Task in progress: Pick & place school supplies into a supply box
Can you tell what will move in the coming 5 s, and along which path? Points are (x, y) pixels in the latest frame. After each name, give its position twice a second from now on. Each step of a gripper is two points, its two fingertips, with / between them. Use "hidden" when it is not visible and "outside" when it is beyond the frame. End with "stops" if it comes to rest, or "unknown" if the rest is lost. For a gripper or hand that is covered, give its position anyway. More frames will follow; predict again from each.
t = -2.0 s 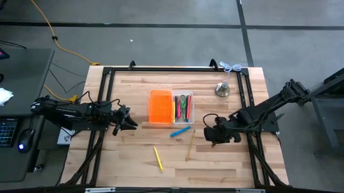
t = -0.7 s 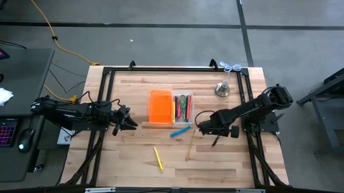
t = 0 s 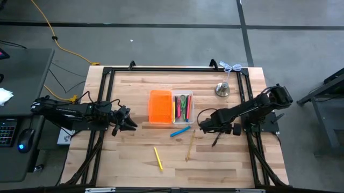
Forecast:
black pen: (219, 136) (220, 136) (220, 136) (221, 136) (221, 136) (221, 136) (215, 135) (202, 127) (198, 123) (196, 119) (193, 113)
robot's right gripper: (222, 130)/(225, 130) (221, 132)/(224, 132) (221, 131)/(223, 132) (220, 131)/(223, 132) (220, 132)/(222, 132) (220, 132)/(221, 132) (214, 131)/(214, 131) (201, 121)/(201, 121) (193, 111)/(193, 111) (201, 113)/(201, 113) (195, 105)/(195, 105)

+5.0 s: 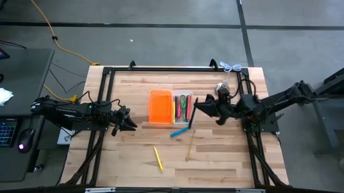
black pen: (193, 113) (183, 111) (174, 105) (176, 106) (178, 107) (181, 108) stops
robot's right gripper: (195, 105)/(195, 105) (183, 103)/(183, 103) (173, 96)/(173, 96) (171, 91)/(171, 91) (177, 97)/(177, 97) (178, 100)/(179, 100) (178, 101)/(180, 101) (177, 104)/(179, 103) (175, 110)/(177, 109) (172, 130)/(172, 127) (175, 133)/(175, 129)

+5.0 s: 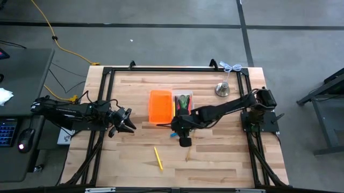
blue marker: (181, 131) (181, 131) (181, 131) (180, 132) (180, 132) (179, 133) (174, 138) (167, 142) (161, 146) (157, 146) (156, 141)
robot's right gripper: (175, 133)/(175, 129) (177, 137)/(176, 132) (177, 136)/(176, 131) (178, 136)/(177, 131) (178, 135)/(177, 131) (177, 135)/(177, 134) (171, 140)/(171, 139) (166, 149)/(165, 148) (161, 154)/(160, 154) (157, 146)/(156, 146) (160, 141)/(159, 141)

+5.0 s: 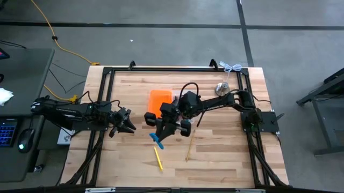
blue marker: (156, 141) (148, 136) (151, 137) (163, 126) (177, 112) (182, 106) (183, 104) (182, 106) stops
robot's right gripper: (160, 141)/(159, 141) (147, 135)/(146, 135) (147, 138)/(147, 137) (161, 138)/(161, 138) (174, 113)/(174, 112) (184, 97)/(184, 96) (184, 95)/(185, 95) (182, 100)/(183, 100) (181, 103)/(182, 103) stops

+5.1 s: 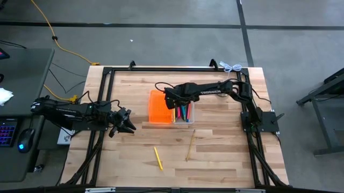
robot's right gripper: (179, 103)/(181, 102) (178, 110)/(180, 110) (180, 112)/(182, 111) (185, 129)/(187, 128) (188, 136)/(190, 136) (190, 141)/(192, 140) (190, 143)/(192, 142) (190, 143)/(192, 143) (189, 144)/(191, 144) (190, 144)/(190, 144) (188, 146)/(188, 146)

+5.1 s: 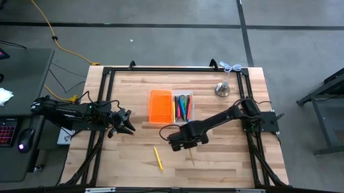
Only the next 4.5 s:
wooden pencil: (190, 149) (178, 146) (166, 143) (154, 140) (159, 153) (159, 155) (151, 137) (158, 118) (165, 99) (175, 91)
robot's right gripper: (188, 146)/(188, 146) (181, 141)/(181, 141) (163, 135)/(163, 135) (153, 139)/(153, 139) (159, 154)/(159, 154) (164, 159)/(164, 159) (149, 134)/(149, 134) (152, 110)/(152, 110) (164, 95)/(164, 95) (176, 92)/(176, 92)

